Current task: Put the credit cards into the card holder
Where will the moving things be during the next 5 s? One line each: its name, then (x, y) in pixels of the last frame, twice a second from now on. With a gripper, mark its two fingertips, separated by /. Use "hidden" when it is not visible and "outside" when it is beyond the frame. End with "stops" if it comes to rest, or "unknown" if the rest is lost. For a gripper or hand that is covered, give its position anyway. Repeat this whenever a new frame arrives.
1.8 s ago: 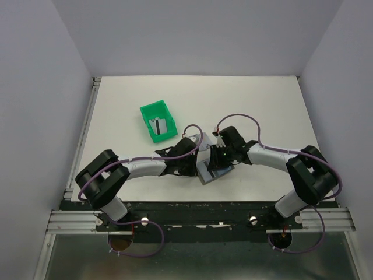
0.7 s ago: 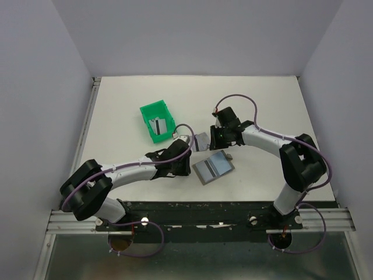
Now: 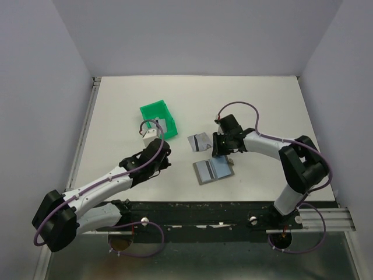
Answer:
silver printed credit card: (200, 142) (200, 142) (200, 142) (200, 142) (200, 142) (200, 142) (198, 144) (193, 149) (191, 153) stops
silver credit card with black stripe: (195, 143) (195, 143) (195, 143) (195, 143) (195, 143) (195, 143) (193, 145) (190, 149) (188, 153) stops
robot's right gripper: (213, 155)/(216, 155) (214, 149)/(220, 149) (201, 137)/(215, 135) (198, 141)/(211, 137) (199, 144)/(211, 140) (199, 146)/(208, 142) (199, 147)/(204, 144) (194, 151)/(198, 149) (190, 158)/(194, 155) (200, 150)/(204, 148) (198, 157)/(201, 156)

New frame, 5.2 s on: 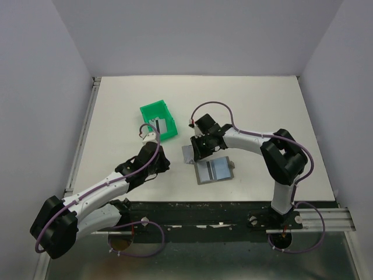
silver printed credit card: (189, 155) (189, 155) (189, 155) (186, 157) (182, 159) (183, 160) (180, 162) (178, 163) stops
robot's right gripper: (195, 161)/(197, 160) (192, 159)/(195, 158) (193, 150)/(197, 148) (190, 156)/(193, 154) (187, 172)/(189, 170) (189, 154)/(193, 152) (187, 160)/(191, 157) (183, 161)/(186, 158) (177, 153)/(181, 151) (182, 158)/(186, 156) (182, 159)/(186, 157)

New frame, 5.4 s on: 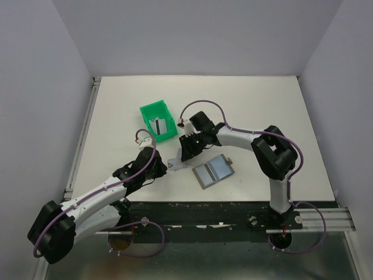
silver printed credit card: (177, 164) (174, 165) (171, 165) (171, 166) (170, 166) (169, 166) (166, 167) (167, 167) (167, 167) (167, 167) (168, 178)
robot's left gripper: (166, 167)/(166, 167) (166, 167)/(166, 167) (164, 169)/(164, 169) (161, 169)/(161, 169) (161, 170)/(161, 170) (160, 170)/(160, 170) (155, 168)/(155, 168) (162, 153)/(162, 153) (166, 153)/(166, 153) (167, 154)/(167, 154) (169, 168)/(169, 168)
robot's right gripper: (182, 161)/(185, 159) (180, 166)/(183, 164) (176, 171)/(179, 169) (172, 160)/(176, 157) (174, 163)/(178, 161) (173, 167)/(176, 165) (172, 177)/(175, 174) (183, 162)/(187, 159) (192, 171)/(196, 168) stops

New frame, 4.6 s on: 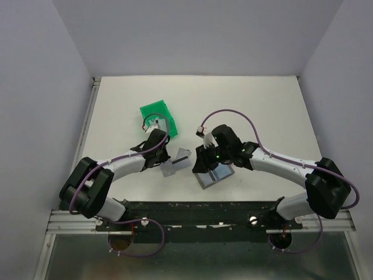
silver printed credit card: (167, 167) (168, 181) (167, 191) (167, 197) (167, 199) (167, 201) (166, 202) (165, 202) (165, 200) (172, 186) (175, 167)
robot's left gripper: (167, 156)/(167, 156) (168, 170)/(168, 170) (169, 178)/(169, 178) (169, 185)/(169, 185) (164, 189)/(164, 189) (162, 190)/(162, 190) (162, 190)/(162, 190) (162, 190)/(162, 190) (161, 190)/(161, 190) (156, 178)/(162, 175) (161, 167)/(167, 164)
robot's right gripper: (193, 171)/(197, 168) (193, 171)/(196, 168) (193, 174)/(197, 171) (189, 183)/(193, 181) (180, 197)/(185, 196) (174, 202)/(181, 202) (170, 205)/(177, 205) (169, 206)/(172, 206) (171, 205)/(171, 205) (178, 190)/(178, 190) (182, 173)/(182, 173)

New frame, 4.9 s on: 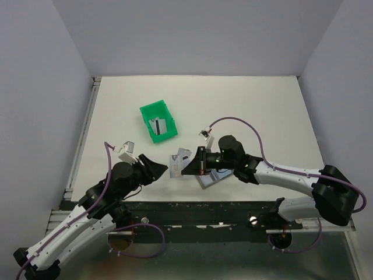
silver printed credit card: (176, 166) (173, 167) (173, 167) (172, 165) (170, 162) (170, 161) (174, 161) (196, 157) (217, 161) (230, 163) (228, 164)
robot's left gripper: (161, 169)/(167, 166) (167, 165)/(172, 163) (171, 161)/(171, 161) (172, 162)/(172, 162) (166, 157)/(166, 157) (165, 156)/(165, 156) (164, 159)/(167, 156) (165, 164)/(173, 160) (183, 165)/(183, 165) (193, 167)/(193, 167) (195, 169)/(195, 169)
robot's right gripper: (182, 173)/(182, 173) (179, 174)/(179, 174) (179, 174)/(180, 174) (177, 168)/(178, 168) (174, 161)/(175, 161) (174, 161)/(174, 161) (175, 161)/(175, 161) (213, 159)/(213, 159) (229, 163)/(229, 163) stops

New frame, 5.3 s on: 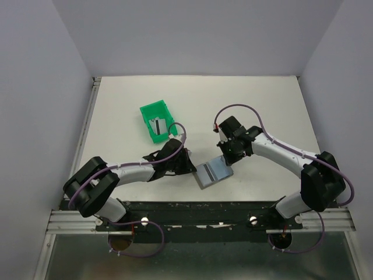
silver printed credit card: (226, 164) (223, 165) (219, 167) (213, 168) (210, 169) (210, 169) (213, 167) (216, 165) (214, 167) (212, 169) (212, 170)
robot's left gripper: (197, 170)/(197, 170) (198, 171)/(198, 171) (198, 171)/(198, 171) (198, 171)/(198, 171) (198, 171)/(198, 171) (193, 168)/(193, 168) (193, 170)/(193, 170) (192, 174)/(192, 174) (192, 176)/(192, 176) (194, 175)/(194, 175) (194, 175)/(194, 175)
robot's right gripper: (227, 164)/(227, 164) (224, 166)/(224, 166) (219, 167)/(219, 167) (215, 167)/(215, 167) (211, 168)/(211, 168) (209, 171)/(209, 171) (212, 164)/(212, 164) (216, 163)/(216, 163) (215, 166)/(215, 166) (214, 168)/(214, 168) (211, 170)/(211, 170)

